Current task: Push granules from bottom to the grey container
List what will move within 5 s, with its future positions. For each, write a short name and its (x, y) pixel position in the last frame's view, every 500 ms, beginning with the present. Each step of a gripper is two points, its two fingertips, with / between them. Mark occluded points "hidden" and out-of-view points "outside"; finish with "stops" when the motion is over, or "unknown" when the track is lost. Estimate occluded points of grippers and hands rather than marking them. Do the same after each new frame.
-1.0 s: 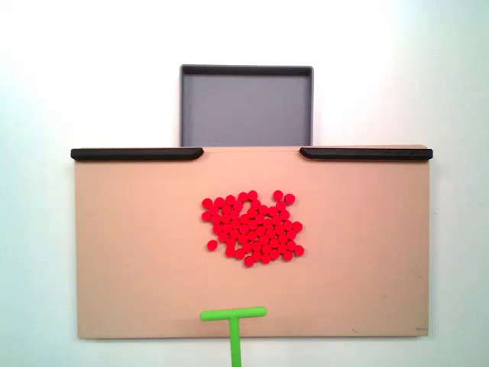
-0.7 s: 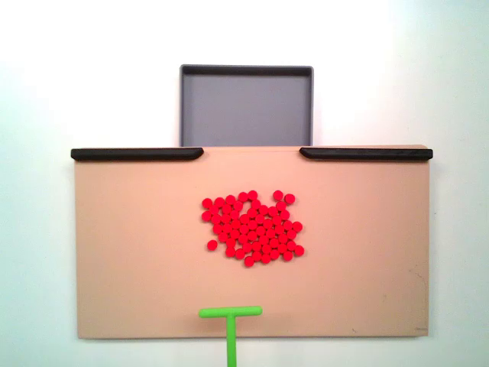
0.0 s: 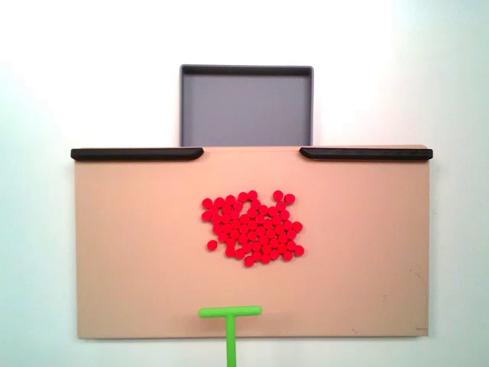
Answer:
green T-shaped pusher: (231, 351) (231, 351) (231, 351) (240, 344) (249, 338) (255, 330) (259, 314) (251, 321) (248, 321) (249, 320) (249, 310)
black robot gripper: outside outside outside outside outside outside (245, 345)/(273, 345) (239, 350)/(265, 351) (236, 350)/(262, 351) (236, 348)/(262, 349) (237, 338)/(262, 339)

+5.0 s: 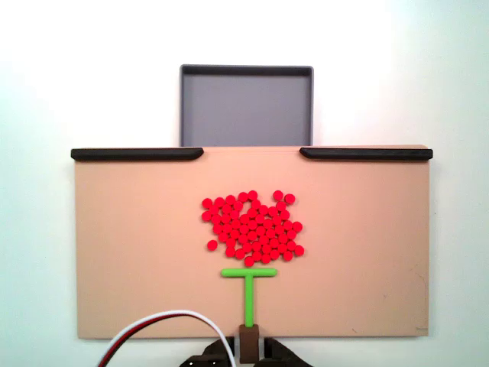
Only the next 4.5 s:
pile of red granules: (254, 227) (254, 227) (253, 225) (251, 216) (251, 207) stops
green T-shaped pusher: (249, 310) (249, 308) (249, 299) (249, 278) (247, 262) (244, 258) (239, 305) (240, 331) (242, 348) (244, 365)
black robot gripper: (237, 338)/(262, 339) (237, 336)/(262, 337) (236, 327)/(261, 328) (236, 304)/(261, 305) (234, 288)/(260, 289) (231, 286)/(257, 286) (224, 341)/(256, 342) outside outside outside

